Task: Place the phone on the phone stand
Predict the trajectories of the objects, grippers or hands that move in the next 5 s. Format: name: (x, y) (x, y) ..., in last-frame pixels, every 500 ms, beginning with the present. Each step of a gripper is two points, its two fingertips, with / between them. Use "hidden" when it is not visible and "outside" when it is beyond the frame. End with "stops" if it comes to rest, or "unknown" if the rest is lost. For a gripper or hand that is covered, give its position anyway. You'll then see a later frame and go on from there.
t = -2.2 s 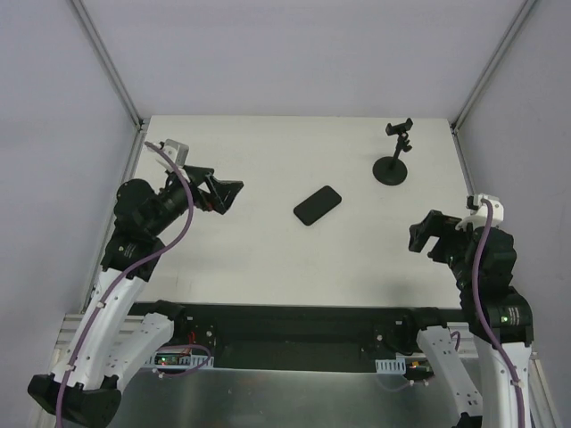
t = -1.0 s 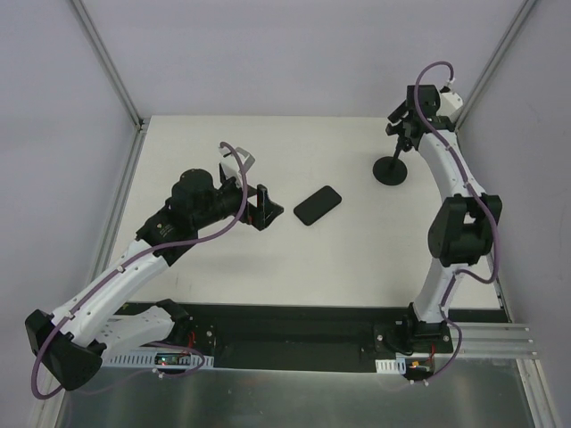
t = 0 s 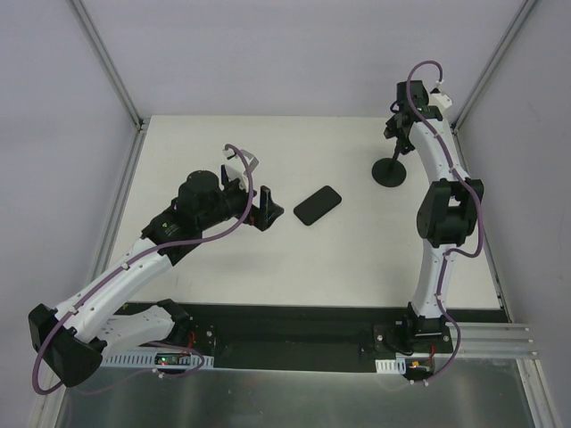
black phone stand with round base: (392, 158) (393, 172) (395, 196) (388, 221) (383, 229) (383, 229) (383, 228) (379, 229) (357, 241) (314, 250) (283, 240)
robot's left gripper: (259, 192)/(284, 208) (260, 192)/(284, 209) (261, 194)/(285, 211) (261, 193)/(285, 211) (262, 194)/(285, 212) (262, 194)/(285, 213) (263, 195)/(286, 214) (267, 198)/(289, 217) (272, 207)/(294, 224) (255, 211)/(276, 223) (233, 218)/(259, 225)
robot's right gripper: (399, 130)/(412, 143) (398, 138)/(411, 144) (399, 161)/(403, 162) (387, 198)/(391, 198) (368, 208)/(401, 206) (378, 217)/(403, 223) (377, 213)/(391, 217) (377, 218)/(385, 218) (365, 235)/(373, 233) (315, 244)/(320, 238) (284, 233)/(286, 226)

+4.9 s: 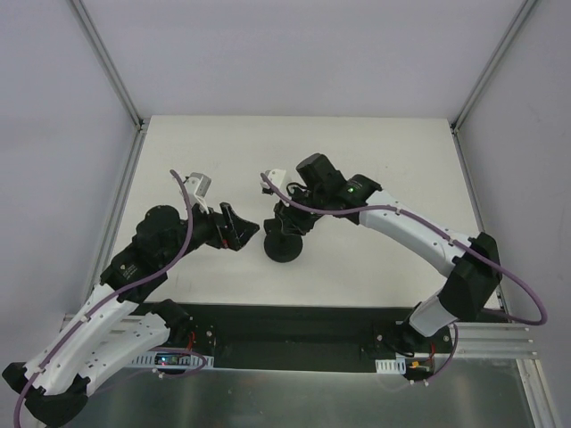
black phone: hidden hidden (318, 205) (318, 205) (318, 205) (323, 208) (329, 212) (331, 213) (331, 213) (332, 214) (336, 221)
robot's left gripper: (233, 217)/(259, 224) (233, 218)/(259, 224) (232, 217)/(259, 225) (240, 230)/(262, 238) (240, 233)/(261, 240) (241, 231)/(263, 238) (240, 231)/(261, 238) (239, 232)/(261, 240) (238, 234)/(260, 242) stops
robot's right gripper: (283, 231)/(286, 224) (280, 233)/(297, 210) (319, 180)/(348, 193) (315, 184)/(341, 197) (307, 197)/(334, 202) (307, 204)/(335, 208) (321, 233)/(349, 234) (320, 224)/(348, 222) (320, 220)/(347, 218) (321, 220)/(343, 218) (328, 230)/(349, 227)

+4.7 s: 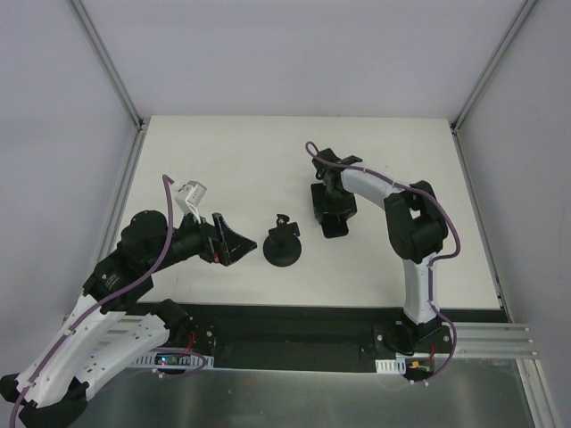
black phone: (332, 215) (340, 226) (343, 218) (340, 202) (338, 200) (341, 203) (316, 201) (284, 190) (262, 199) (246, 214) (241, 214)
robot's left gripper: (235, 234)/(257, 242) (236, 236)/(257, 243) (255, 213)/(275, 217) (288, 173)/(311, 176) (318, 173)/(334, 176) (342, 186)/(344, 186) (318, 192)/(320, 193) (279, 169)/(281, 170) (245, 179)/(247, 179) (241, 206)/(244, 207) (237, 201)/(239, 202)
robot's right gripper: (323, 222)/(344, 219) (331, 235)/(353, 232) (332, 227)/(354, 225) (330, 207)/(351, 201) (329, 211)/(350, 201) (332, 214)/(353, 203) (334, 227)/(362, 215) (332, 234)/(361, 234) (315, 246)/(342, 242) (308, 242)/(327, 236) (290, 232)/(301, 226)

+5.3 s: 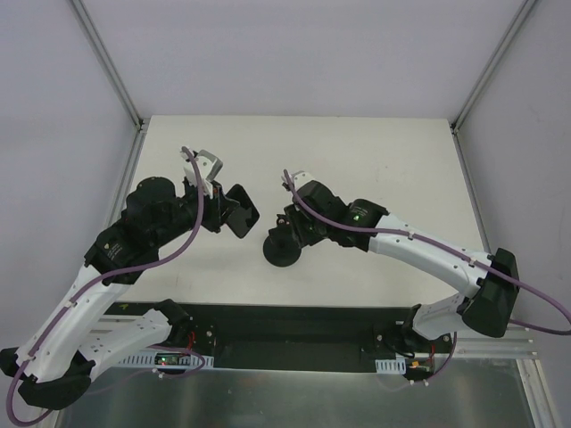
black phone: (240, 211) (245, 220) (258, 229) (277, 231) (281, 222) (289, 217) (299, 225) (318, 241) (325, 243) (315, 230) (296, 205)
black phone stand with round base: (282, 243) (282, 244) (286, 248) (292, 251) (295, 252) (298, 253) (298, 254) (294, 259) (294, 261) (297, 256) (305, 244)
robot's left gripper: (237, 199)/(239, 201) (240, 209)/(242, 211) (259, 222)/(260, 225) (274, 219)/(275, 221) (277, 209)/(278, 211) (288, 207)/(289, 209) (296, 213)/(296, 215) (319, 234)/(317, 237) (331, 230)/(330, 232) (330, 226)/(329, 228) (284, 178)/(284, 179)
robot's right gripper: (294, 236)/(304, 231) (294, 233)/(300, 231) (307, 233)/(308, 233) (318, 236)/(319, 235) (321, 235)/(322, 235) (332, 238)/(333, 237) (329, 236)/(330, 236) (321, 238)/(322, 237) (319, 238)/(319, 238) (320, 237)/(321, 237) (332, 225)/(333, 225)

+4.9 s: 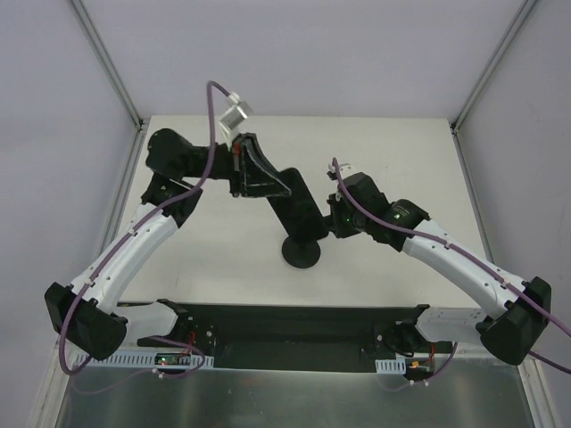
black phone: (297, 206) (292, 201) (289, 209) (305, 240) (320, 232) (322, 231) (324, 230) (318, 227) (301, 228) (301, 220) (296, 202)
black phone stand with round base: (304, 244) (308, 242) (304, 244) (294, 251) (290, 249) (292, 250) (292, 251) (295, 246) (294, 237) (299, 238) (286, 223)
robot's left gripper: (294, 189)/(293, 190) (285, 179)/(285, 178) (283, 192)/(283, 193) (307, 228)/(306, 230) (324, 222)/(323, 224) (324, 222)/(323, 225) (320, 225)/(319, 227) (317, 223)/(316, 225) (289, 215)/(290, 217) (296, 212)/(298, 214) (290, 193)/(293, 194)
robot's right gripper: (330, 226)/(331, 226) (333, 225)/(334, 224) (329, 227)/(330, 227) (316, 228)/(317, 228) (311, 224)/(312, 224) (312, 224)/(313, 223) (315, 227)/(315, 227) (318, 224)/(319, 224) (313, 218)/(314, 218) (323, 222)/(324, 221) (306, 226)/(323, 223)

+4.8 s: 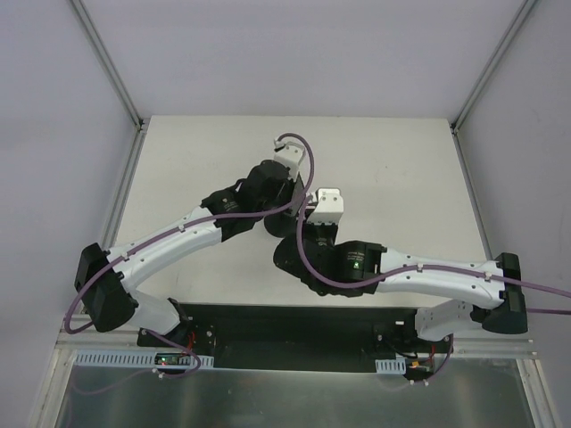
black phone: (296, 196) (294, 214) (292, 230) (289, 239) (284, 241) (282, 237) (284, 234) (284, 234) hidden hidden hidden
black phone stand with round base: (285, 219) (287, 231) (287, 245) (286, 253) (286, 255) (283, 250) (281, 246) stops
robot's left gripper: (292, 192)/(294, 193) (291, 205)/(293, 207) (291, 224)/(292, 226) (288, 235)/(289, 238) (287, 234)/(288, 237) (284, 234)/(285, 236) (285, 218)/(293, 232) (235, 180)/(261, 202) (203, 181)/(238, 194) (202, 185)/(236, 198) (202, 185)/(236, 199)
robot's right gripper: (309, 217)/(309, 217) (317, 244)/(350, 228) (316, 249)/(341, 228) (301, 246)/(312, 228) (296, 245)/(298, 240) (294, 244)/(300, 239) (303, 233)/(307, 230) (282, 245)/(309, 223) (265, 237)/(297, 217) (262, 232)/(294, 216) (268, 225)/(295, 214)

